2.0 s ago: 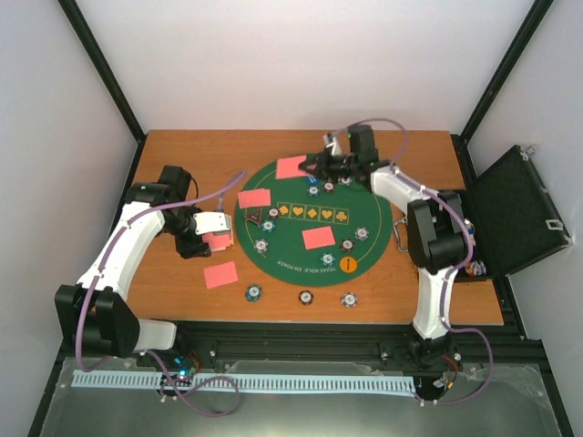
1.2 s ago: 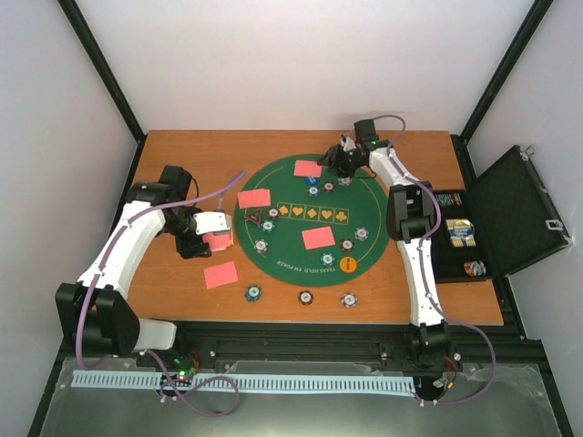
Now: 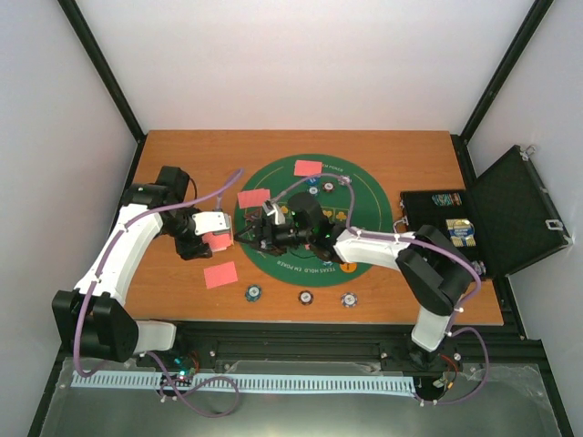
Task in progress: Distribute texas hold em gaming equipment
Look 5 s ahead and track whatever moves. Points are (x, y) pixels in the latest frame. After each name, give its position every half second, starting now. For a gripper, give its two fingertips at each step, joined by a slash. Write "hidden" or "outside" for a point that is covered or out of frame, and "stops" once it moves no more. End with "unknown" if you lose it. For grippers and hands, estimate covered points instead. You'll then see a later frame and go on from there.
red-backed playing card: (217, 239) (216, 240) (216, 240) (216, 240) (218, 240) (223, 238) (228, 237) (264, 234) (301, 232) (321, 235) (319, 240)
robot's right gripper: (235, 238)/(248, 245) (212, 236)/(224, 244) (205, 239)/(214, 246) (217, 239)/(223, 244) (224, 238)/(227, 240) (234, 236)/(235, 237) (230, 232)/(237, 238) (233, 234)/(234, 234) (301, 222)/(301, 223) (329, 239)/(330, 240) (328, 235)/(329, 235)

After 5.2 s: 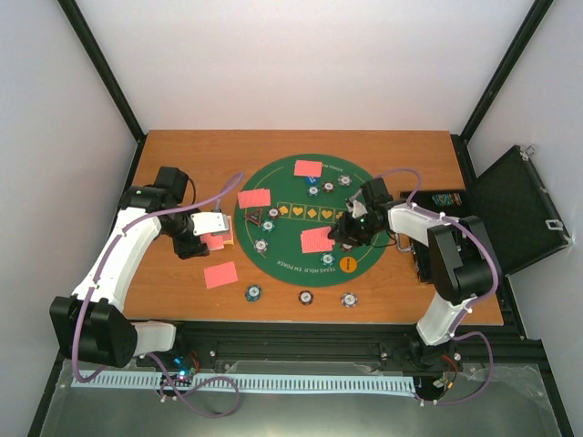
playing card with black pips: (210, 240) (210, 240) (211, 240) (212, 241) (214, 242) (215, 242) (216, 241) (221, 237) (252, 220) (283, 194) hidden
robot's right gripper: (329, 236)/(336, 240) (304, 214)/(320, 221) (230, 232)/(243, 239) (209, 240)/(220, 249) (201, 242)/(210, 251) (212, 241)/(219, 248) (221, 240)/(224, 242) (228, 242)/(228, 242) (251, 232)/(251, 232) (289, 197)/(290, 197) (305, 203)/(306, 203)

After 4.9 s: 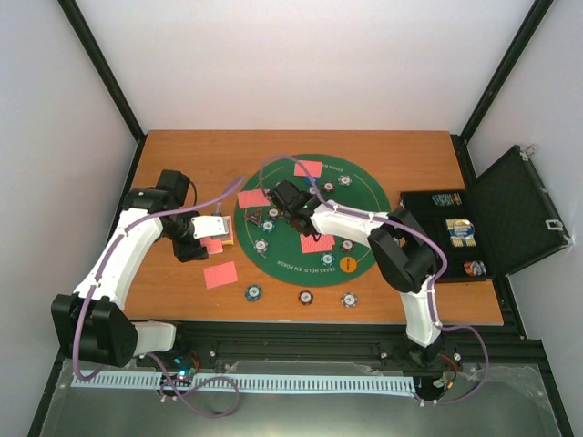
red-backed playing card: (316, 240) (316, 240) (316, 240) (316, 240) (316, 240) (314, 247) (314, 254) stops
red-backed playing card: (318, 238) (318, 238) (318, 238) (318, 238) (318, 238) (316, 245) (317, 251) stops
robot's right gripper: (304, 205)/(304, 204) (302, 210)/(303, 208) (293, 211)/(307, 191) (319, 217)/(325, 214) (313, 226)/(317, 225) (312, 232)/(315, 232) (306, 242)/(315, 240) (245, 235)/(264, 240) (220, 240)/(234, 248) (204, 244)/(215, 253) (210, 244)/(217, 251)

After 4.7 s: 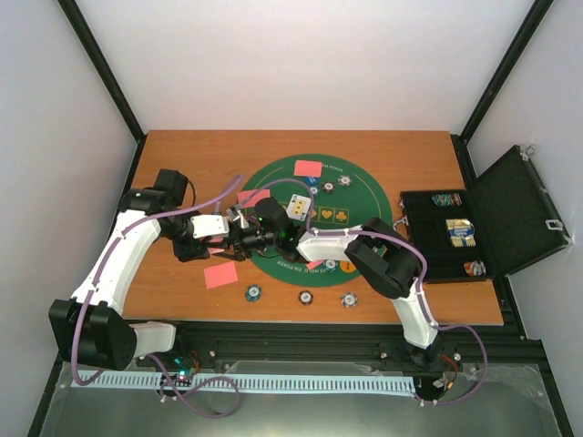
playing card with red pips: (212, 243) (214, 244) (229, 238) (258, 215) (286, 189) hidden hidden (307, 208) stops
robot's right gripper: (202, 244)/(212, 253) (218, 242)/(224, 248) (231, 241)/(231, 242) (257, 222)/(257, 223) (308, 198)/(308, 198) (308, 203)/(308, 203) (299, 223)/(310, 207) (289, 199)/(316, 189) (248, 231)/(266, 238) (227, 233)/(241, 242) (209, 238)/(220, 248)

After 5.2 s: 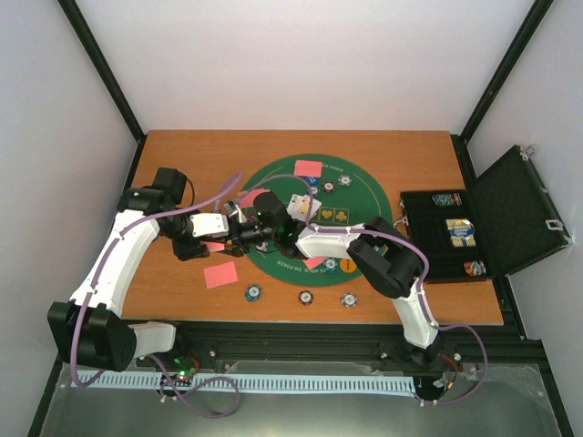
playing card with picture face: (211, 241) (212, 242) (221, 241) (231, 239) (245, 234) hidden hidden hidden hidden (315, 210) (315, 210)
robot's right gripper: (198, 238)/(209, 249) (200, 242)/(206, 248) (215, 239)/(219, 244) (224, 239)/(225, 240) (250, 229)/(250, 229) (310, 192)/(310, 192) (315, 210)/(321, 203) (286, 204)/(307, 194) (238, 229)/(254, 234) (218, 235)/(231, 243) (205, 242)/(216, 252)

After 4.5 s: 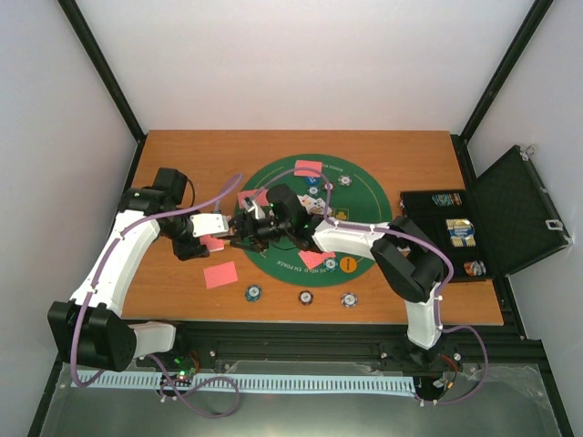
red-backed playing card: (212, 240) (214, 240) (215, 239) (216, 238) (216, 238) (217, 237) (224, 233) (256, 220) (310, 203) (319, 207) (328, 210)
robot's right gripper: (217, 236)/(230, 244) (204, 242)/(215, 251) (216, 237)/(222, 243) (222, 235)/(223, 236) (224, 235)/(230, 240) (225, 237)/(226, 238) (222, 239)/(222, 239) (271, 217)/(271, 218) (326, 205)/(326, 205) (336, 208)/(340, 210) (316, 199)/(332, 207)

